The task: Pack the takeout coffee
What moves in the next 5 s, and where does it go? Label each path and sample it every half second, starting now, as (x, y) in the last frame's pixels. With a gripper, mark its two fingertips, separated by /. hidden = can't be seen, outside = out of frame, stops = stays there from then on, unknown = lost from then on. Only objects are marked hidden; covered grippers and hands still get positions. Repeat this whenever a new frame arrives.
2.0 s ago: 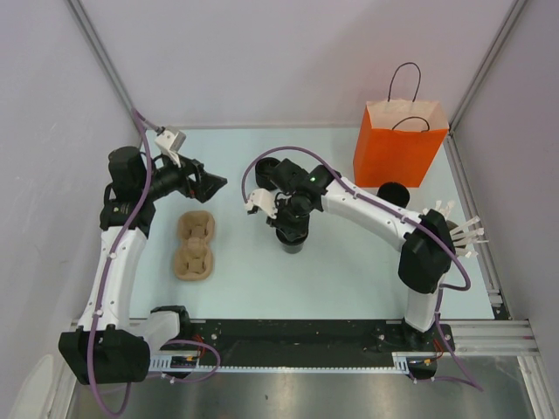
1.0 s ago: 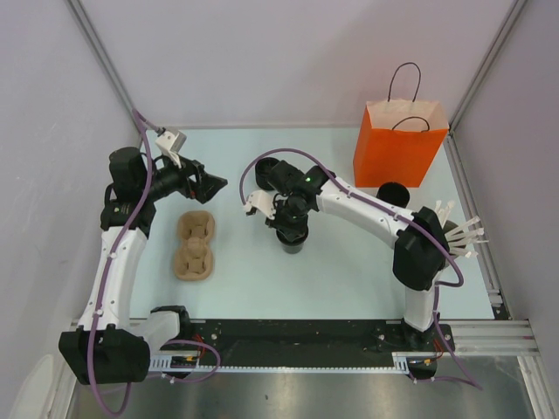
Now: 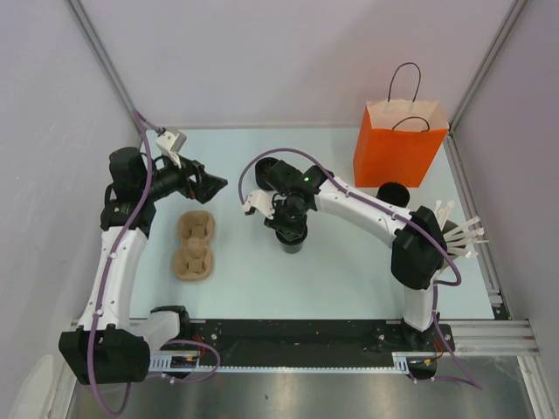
robot's left gripper: (204, 167)/(226, 180) (205, 167)/(226, 180) (245, 189)/(260, 202) (266, 211)/(277, 219) (275, 217)/(286, 222) (279, 223)/(289, 227) (282, 226)/(288, 229) stops
robot's right gripper: (289, 239)/(289, 237) (284, 238)/(287, 221) (313, 216)/(324, 189) (322, 225)/(331, 205) (323, 229)/(331, 210) (324, 230)/(331, 212) (324, 230)/(329, 212) (315, 224)/(321, 215) (308, 221)/(311, 221) (300, 214)/(302, 214) (297, 218)/(300, 218)

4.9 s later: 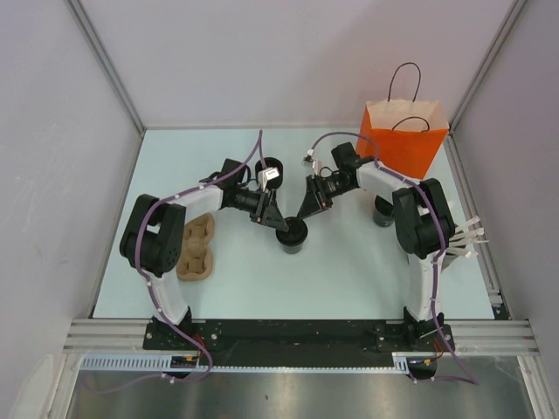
robot's right gripper: (297, 218)/(299, 218) (298, 219)/(300, 219) (309, 208)/(314, 208) (303, 223)/(307, 222) (305, 227)/(308, 226) (304, 232)/(307, 232) (305, 233)/(306, 233) (304, 234)/(306, 234) (303, 235)/(305, 235) (303, 232)/(308, 231) (309, 223)/(317, 218)

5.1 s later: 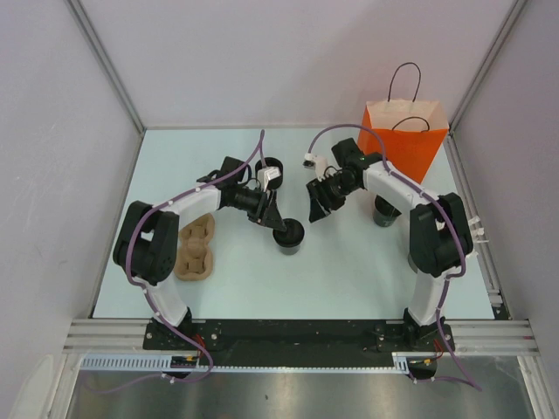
robot's right gripper: (310, 221)/(318, 215) (304, 237)/(305, 223) (303, 272)/(299, 256) (291, 264)/(288, 248) (290, 264)/(288, 248) (290, 262)/(288, 246) (291, 258)/(290, 243) (287, 261)/(285, 247) (285, 259)/(284, 247) (288, 256)/(287, 246) (288, 255)/(288, 247)

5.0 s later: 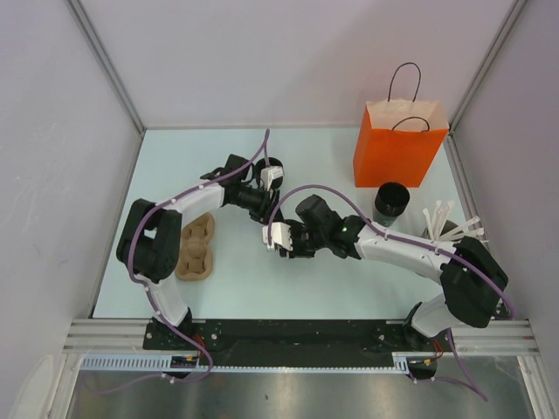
robot's left gripper: (281, 227)/(287, 230) (282, 226)/(288, 228) (284, 224)/(289, 226) (286, 224)/(291, 226) (288, 224)/(292, 226) (285, 222)/(292, 226) (282, 217)/(294, 223) (283, 213)/(294, 220) (283, 221)/(293, 228) stops
robot's right gripper: (288, 255)/(288, 247) (289, 254)/(288, 248) (288, 253)/(287, 246) (290, 254)/(289, 244) (298, 256)/(297, 243) (307, 252)/(308, 233) (310, 237)/(317, 210) (310, 226)/(320, 210) (309, 234)/(315, 225) (307, 236)/(313, 230) (305, 235)/(310, 230)

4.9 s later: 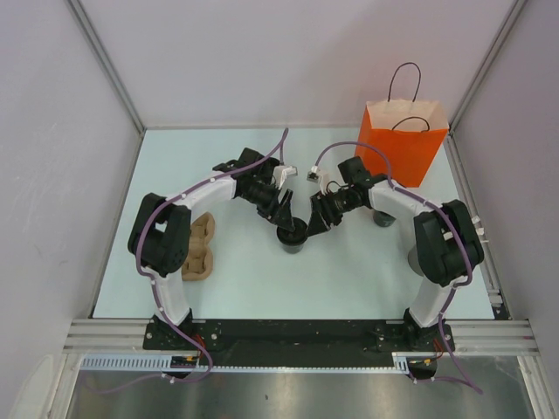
robot's left gripper: (285, 223)/(294, 229) (286, 224)/(294, 230) (287, 225)/(294, 230) (287, 225)/(294, 230) (287, 225)/(294, 231) (287, 225)/(294, 230) (287, 224)/(295, 230) (287, 218)/(296, 225) (266, 174)/(278, 187) (222, 153)/(245, 173) (179, 175)/(211, 193)
robot's right gripper: (305, 235)/(311, 230) (305, 234)/(309, 232) (305, 235)/(308, 233) (305, 236)/(308, 234) (305, 238)/(308, 237) (305, 235)/(309, 233) (305, 223)/(311, 218) (304, 217)/(310, 211) (312, 207)/(326, 189) (323, 206)/(337, 176) (331, 226)/(342, 191)

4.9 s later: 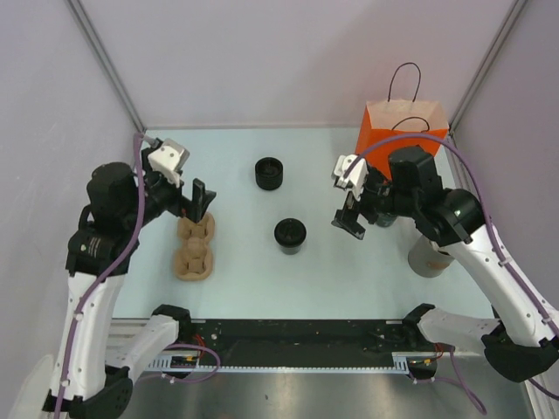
black lidded coffee cup: (290, 237) (290, 237) (290, 237) (290, 237) (290, 237) (290, 237) (290, 237) (290, 237) (292, 235) (320, 220) (354, 231)
robot's left gripper: (183, 172)/(215, 191) (179, 170)/(211, 186) (172, 166)/(206, 180) stops
robot's right gripper: (333, 221)/(345, 186) (300, 239)/(305, 210) (284, 238)/(289, 218) (284, 243)/(289, 225) (288, 243)/(292, 228) (286, 245)/(290, 232) (287, 246)/(289, 237) (287, 244)/(289, 239) (288, 243)/(288, 242) (309, 228)/(309, 228) (355, 232)/(355, 232)

